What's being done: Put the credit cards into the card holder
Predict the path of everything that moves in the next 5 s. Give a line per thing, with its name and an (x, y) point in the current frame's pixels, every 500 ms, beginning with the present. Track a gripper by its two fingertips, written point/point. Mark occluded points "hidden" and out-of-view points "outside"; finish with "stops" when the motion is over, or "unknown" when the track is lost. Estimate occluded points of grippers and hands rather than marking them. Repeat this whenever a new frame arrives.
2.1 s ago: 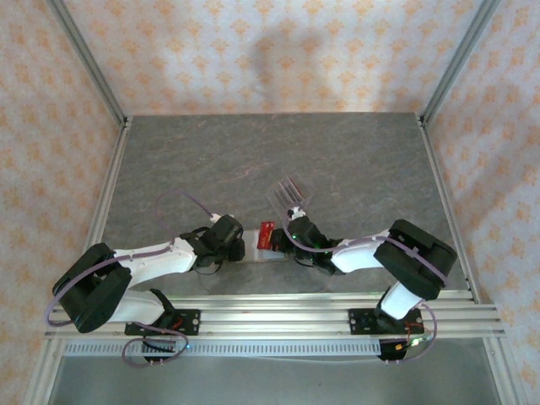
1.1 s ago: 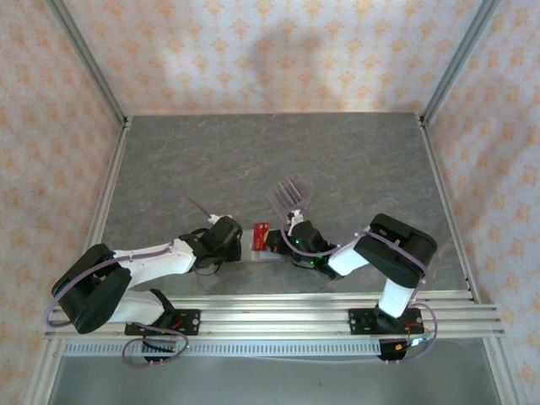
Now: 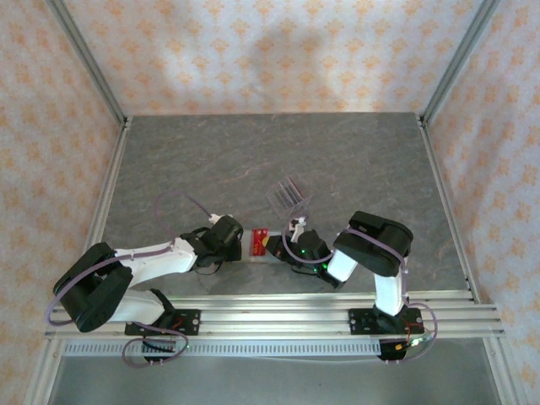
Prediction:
red credit card: (260, 242) (259, 243) (258, 243) (258, 244) (258, 245) (259, 247) (260, 249) (262, 253) (259, 253) (261, 250) (255, 249)
robot's right gripper: (264, 242)/(264, 242) (264, 243)/(264, 243) (263, 243)/(263, 243) (263, 244)/(263, 244) (265, 247)/(265, 247) (266, 249)/(266, 249) (266, 249)/(266, 249) (269, 254)/(269, 254) (267, 252)/(267, 252) (269, 249)/(269, 249) (262, 249)/(262, 249)

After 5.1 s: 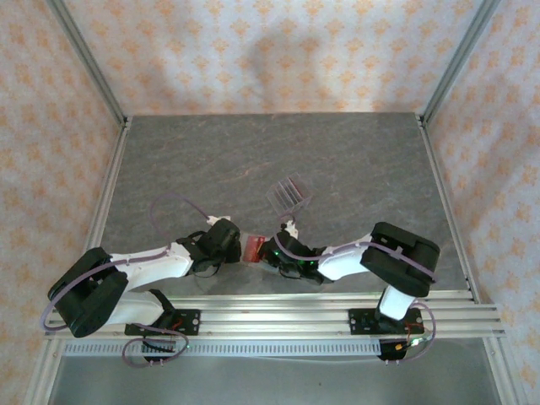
robot's right gripper: (261, 249)/(261, 249) (255, 249)/(255, 249) (248, 247)/(253, 249) (260, 250)/(267, 252) (269, 241)/(279, 241) (273, 246)/(285, 244) (274, 246)/(283, 245) (274, 246)/(275, 246) (272, 242)/(272, 242) (259, 240)/(266, 240) (246, 240)/(258, 242)

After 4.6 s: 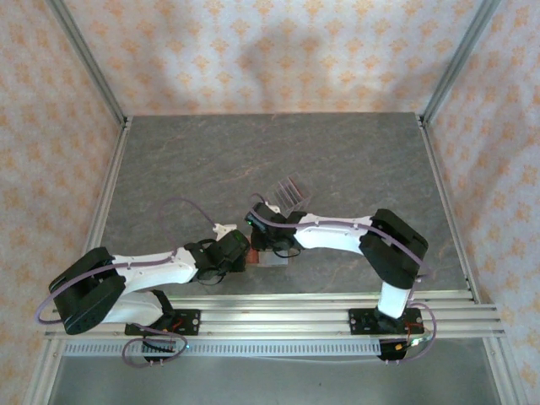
robot's right gripper: (257, 242)/(265, 242) (244, 238)/(256, 241) (243, 232)/(256, 235) (265, 223)/(280, 224) (270, 240)/(285, 241) (267, 242)/(281, 243) (268, 238)/(284, 238) (263, 238)/(277, 238) (266, 240)/(277, 239) (269, 239)/(270, 239) (264, 238)/(272, 238)

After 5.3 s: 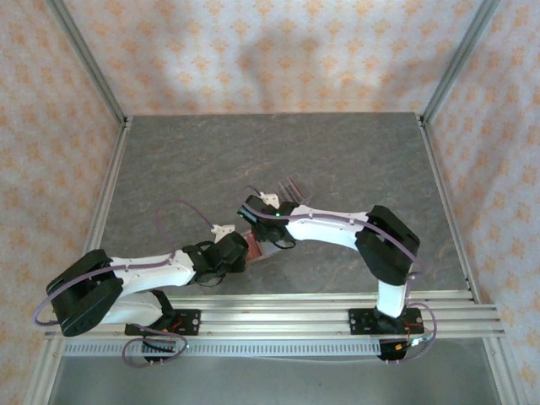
red credit card: (251, 246) (251, 246) (251, 246) (251, 247) (250, 248) (249, 249) (247, 251) (245, 252) stops
card holder with clear sleeves: (262, 243) (262, 243) (262, 243) (262, 244) (261, 245) (260, 246) (258, 248) (256, 249) stops
robot's left gripper: (234, 257)/(241, 257) (234, 257)/(241, 257) (234, 258)/(241, 257) (235, 257)/(241, 257) (235, 257)/(241, 257) (234, 257)/(241, 257) (234, 257)/(241, 256) (230, 258)/(238, 258) (218, 259)/(226, 258) (203, 260)/(213, 258) (205, 258)/(220, 256)
robot's right gripper: (262, 230)/(271, 229) (265, 235)/(275, 233) (264, 235)/(270, 235) (263, 236)/(263, 236) (254, 239)/(263, 240) (249, 236)/(258, 239) (242, 238)/(251, 241) (232, 240)/(241, 244) (225, 240)/(235, 245) (213, 244)/(225, 248) (242, 234)/(248, 235)

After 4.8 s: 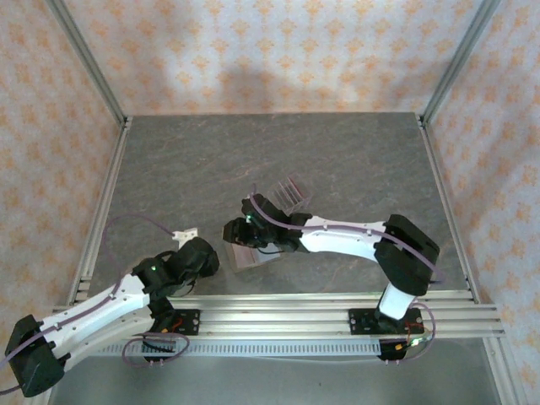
red credit card: (242, 254) (243, 253) (250, 251) (255, 250) stops
card holder with clear sleeves: (254, 251) (255, 251) (262, 250) (267, 251) stops
robot's left gripper: (202, 260)/(213, 257) (216, 253)/(234, 252) (223, 253)/(240, 253) (226, 246)/(241, 246) (232, 244)/(247, 244) (235, 247)/(249, 247) stops
robot's right gripper: (225, 235)/(235, 237) (259, 236)/(263, 236) (275, 242)/(278, 242) (277, 238)/(286, 240) (291, 205)/(303, 206) (290, 187)/(297, 186) (275, 176)/(281, 174) (274, 173)/(278, 172) (283, 173)/(288, 172) stops

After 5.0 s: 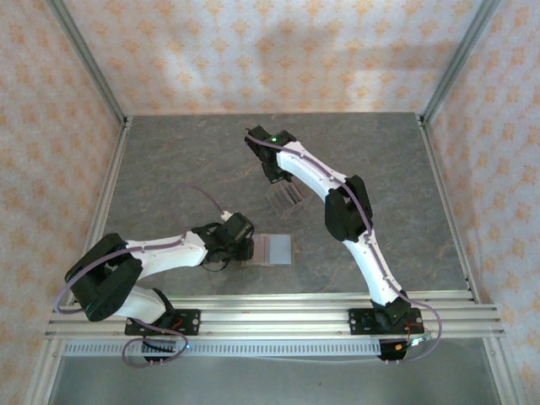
red credit card: (296, 189) (296, 187) (298, 180) (302, 169) (289, 225) (275, 249) (272, 246) (271, 250) stops
robot's right gripper: (285, 174)/(288, 173) (287, 172)/(287, 172) (289, 165)/(289, 165) (295, 147)/(295, 147) (284, 204)/(284, 204) (276, 228)/(276, 228) (273, 224)/(273, 224) (273, 228)/(276, 229) (271, 235)/(277, 236) (270, 239)/(272, 239) (273, 241)/(273, 241)

